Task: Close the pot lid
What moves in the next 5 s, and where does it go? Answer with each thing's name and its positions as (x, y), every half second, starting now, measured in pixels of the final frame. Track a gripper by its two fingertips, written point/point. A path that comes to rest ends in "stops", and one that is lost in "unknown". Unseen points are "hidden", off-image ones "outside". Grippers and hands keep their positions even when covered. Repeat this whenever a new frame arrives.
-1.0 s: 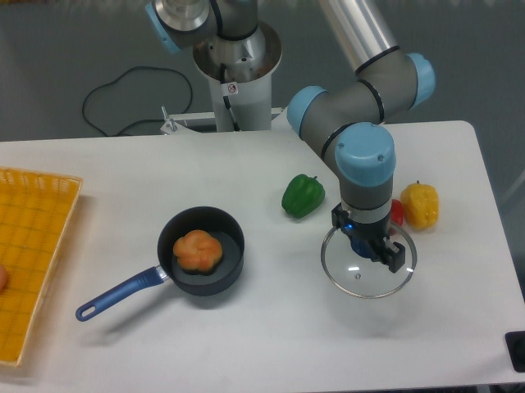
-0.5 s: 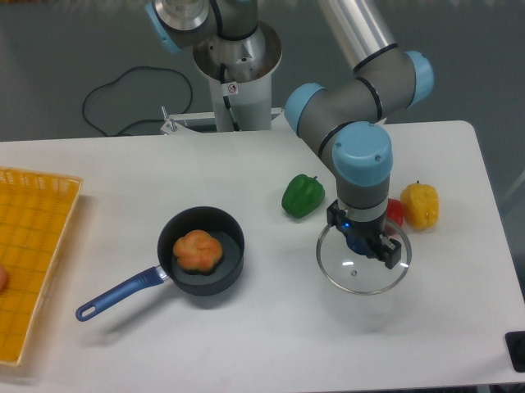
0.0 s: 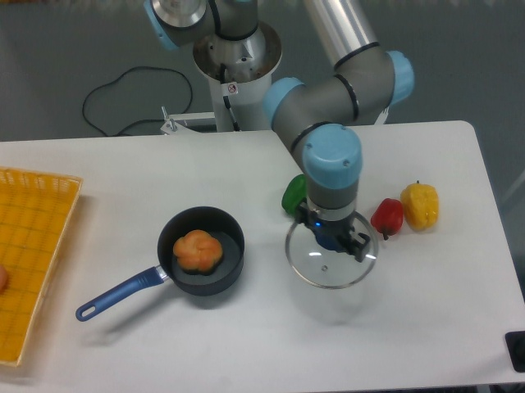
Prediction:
glass lid with blue knob: (331, 249) (268, 244) (227, 241) (203, 239) (199, 240) stops
gripper: (340, 251)/(319, 238) (277, 244)/(257, 232) (226, 244)/(207, 231) (209, 242)/(192, 229) (206, 243)/(188, 229) (205, 245)/(187, 231) stops

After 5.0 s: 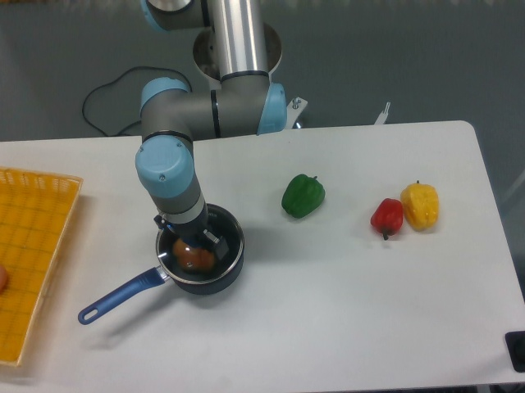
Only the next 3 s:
gripper: (208, 247)/(189, 234) (208, 247)/(189, 234) (210, 248)/(188, 232) (214, 250)/(183, 227) (213, 248)/(180, 225) (232, 234)/(194, 212) (349, 188)/(308, 164)

